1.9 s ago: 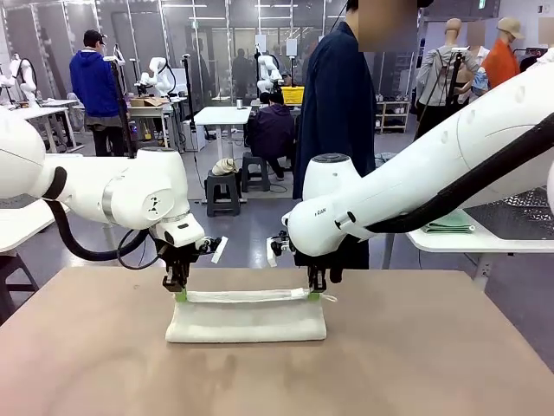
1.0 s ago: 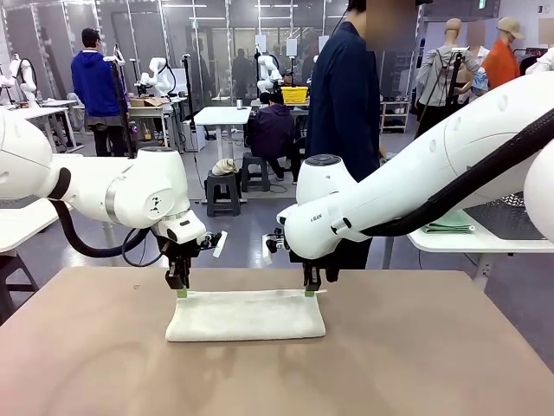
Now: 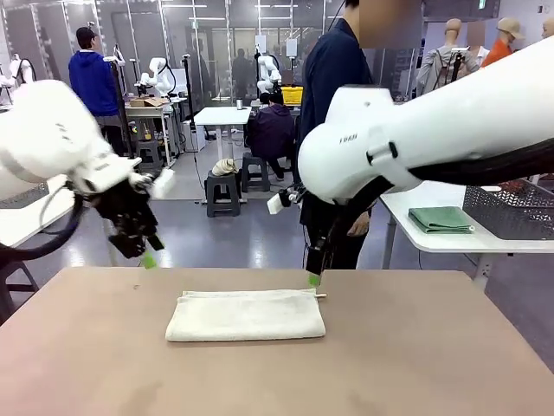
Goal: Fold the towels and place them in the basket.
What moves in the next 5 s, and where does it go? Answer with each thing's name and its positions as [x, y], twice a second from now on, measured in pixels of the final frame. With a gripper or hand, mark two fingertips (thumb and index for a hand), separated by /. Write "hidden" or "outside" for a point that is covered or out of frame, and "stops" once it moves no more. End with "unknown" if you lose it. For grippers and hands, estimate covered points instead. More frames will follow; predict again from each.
hand on the left: [367, 224]/[360, 236] outside outside outside outside outside outside [454, 102]/[459, 109] [427, 136]/[431, 144] [400, 170]/[403, 179] [399, 175]/[400, 185]
robot's left gripper: [155, 268]/[164, 251] [100, 260]/[109, 243] [62, 271]/[76, 253] stops
robot's right gripper: [324, 267]/[313, 284] [326, 269]/[313, 285] [326, 268]/[313, 284] [326, 267]/[313, 282] [340, 270]/[313, 276] [326, 264]/[297, 260] [325, 266]/[296, 261] [329, 277]/[301, 272] [332, 301]/[305, 298] [332, 308]/[305, 305] [331, 313]/[306, 310]

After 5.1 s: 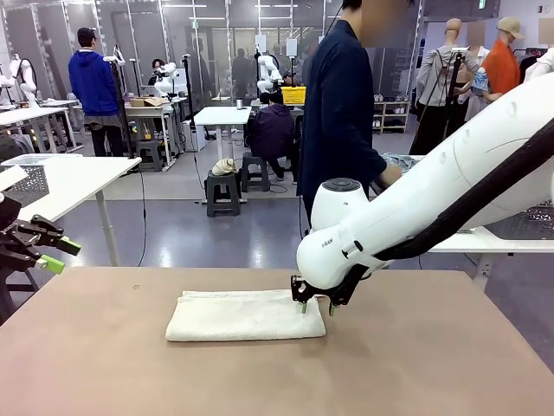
white towel: [246, 315] [246, 315] [246, 315] [247, 315] [248, 315] [279, 315] [304, 315] [301, 313] [288, 310] [278, 312] [273, 314]
blue-gray towel: hidden hidden [409, 183] hidden hidden [404, 174] [404, 169] hidden hidden hidden hidden
hand on the right: outside outside outside outside outside [389, 159]/[397, 162] [394, 151]/[404, 152] outside outside outside outside
robot's right gripper: [330, 314]/[305, 311] [327, 315]/[302, 312] [322, 317]/[305, 315] [312, 314]/[311, 314] [313, 314]/[311, 314] [341, 312]/[339, 312] [373, 306]/[372, 306] [356, 283]/[355, 283] [304, 270]/[302, 270] [267, 290]/[265, 290] [250, 302]/[249, 302]

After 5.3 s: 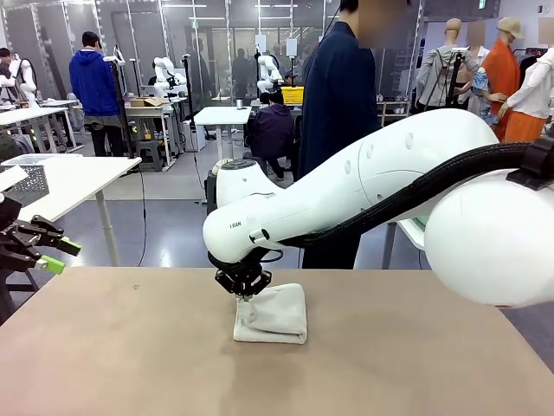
hand on the left: outside outside outside outside [454, 196]/[462, 200] [457, 205]/[466, 212] [461, 215]/[470, 224] [461, 214]/[470, 223] outside outside outside
robot's right gripper: [247, 304]/[242, 304] [255, 302]/[235, 299] [263, 288]/[238, 283] [319, 279]/[292, 274] [338, 278]/[312, 273] [337, 278]/[311, 272] [338, 278]/[311, 272] [333, 287]/[307, 282] [321, 320]/[296, 314] [318, 315]/[294, 309] [313, 314]/[289, 308]

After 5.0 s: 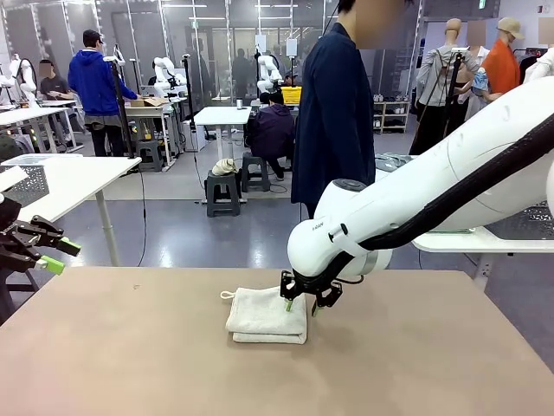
white towel: [268, 314] [268, 314] [269, 314] [270, 315] [284, 311] [308, 306] [362, 298] [415, 291] [436, 289] stops
green towel: hidden hidden hidden hidden hidden [426, 164] [424, 144] [422, 123] [390, 137] [340, 169] [307, 192]
hand on the left: outside outside outside outside outside [335, 205]/[329, 213] [336, 202]/[331, 211] [338, 199]/[333, 208] [337, 192]/[335, 201] [333, 182]/[332, 192] [291, 185]/[289, 198]
hand on the right: outside outside outside outside outside [401, 155]/[409, 154] [407, 128]/[414, 125] [413, 102]/[419, 96] [385, 110]/[389, 109] [334, 138]/[335, 146] [303, 161]/[304, 169]
robot's right gripper: [313, 314]/[289, 308] [306, 318]/[290, 313] [298, 316]/[295, 316] [298, 316]/[296, 315] [298, 316]/[296, 315] [334, 305]/[332, 304] [427, 296]/[424, 296] [459, 284]/[457, 284] [464, 284]/[450, 283] [470, 273]/[448, 270] [470, 227]/[442, 222]

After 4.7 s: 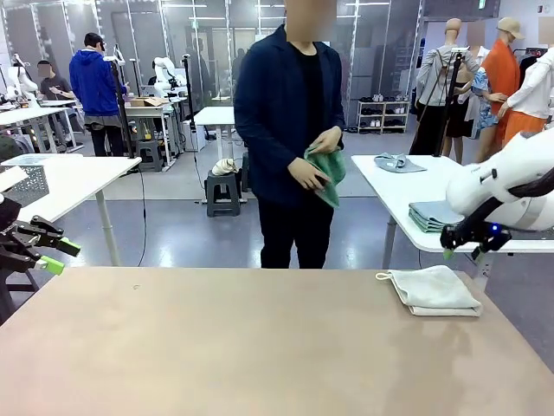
green towel: [325, 173] [294, 205] [284, 236] [267, 202] [255, 303] [246, 358] [244, 346] [244, 341] stops
hand on the left: [328, 178]/[323, 189] [267, 190]/[266, 204] [241, 206]/[237, 215] [204, 154]/[199, 166] [197, 245]/[193, 258] [195, 295]/[191, 308] [200, 284]/[195, 297] [206, 277]/[200, 291] [214, 271]/[208, 283] [228, 265]/[222, 277] [292, 246]/[285, 258]
hand on the right: [312, 146]/[312, 153] [298, 172]/[299, 180] [299, 199]/[301, 206] [311, 159]/[316, 168] [309, 250]/[314, 260] [308, 302]/[313, 311] [308, 295]/[313, 304] [313, 278]/[318, 286] [324, 244]/[329, 253] [337, 216]/[343, 226] outside
robot's left gripper: [62, 272]/[78, 254] [62, 272]/[78, 254] [62, 272]/[78, 254] [62, 272]/[78, 254] [62, 272]/[78, 254] [62, 272]/[78, 254] [62, 272]/[78, 254] [62, 272]/[78, 254] [63, 269]/[79, 251] [89, 245]/[110, 219] [116, 278]/[145, 247]
robot's right gripper: [473, 257]/[448, 255] [454, 218]/[422, 209] [405, 239]/[369, 230] [403, 247]/[368, 239] [403, 247]/[367, 238] [403, 247]/[367, 238] [403, 247]/[367, 238] [403, 247]/[367, 238] [398, 245]/[363, 239] [318, 228]/[277, 239] [263, 240]/[243, 270]

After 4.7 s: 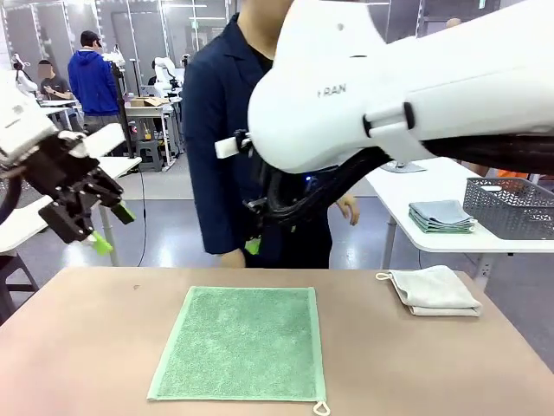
blue-gray towel: [397, 163] [397, 163] hidden hidden hidden hidden hidden hidden hidden [394, 186] [403, 186]
hand on the left: [244, 264]/[239, 276] [324, 235]/[316, 246] outside outside outside outside outside outside outside [405, 177]/[399, 185] [408, 179]/[403, 187]
hand on the right: [345, 216]/[353, 224] outside outside outside [409, 184]/[416, 185] outside outside outside outside outside outside
robot's left gripper: [110, 253]/[133, 224] [114, 285]/[144, 253] [125, 303]/[147, 269] [142, 310]/[160, 275] [144, 308]/[161, 273] [144, 308]/[162, 273] [142, 317]/[160, 281] [134, 340]/[154, 301] [131, 377]/[154, 335] [125, 399]/[150, 355] [141, 414]/[160, 371]
robot's right gripper: [284, 228]/[249, 249] [266, 246]/[254, 278] [305, 256]/[299, 287] [317, 264]/[314, 297] [317, 265]/[316, 298] [317, 265]/[316, 298] [315, 278]/[316, 314] [315, 313]/[318, 355] [312, 346]/[316, 391] [315, 371]/outside [318, 382]/outside

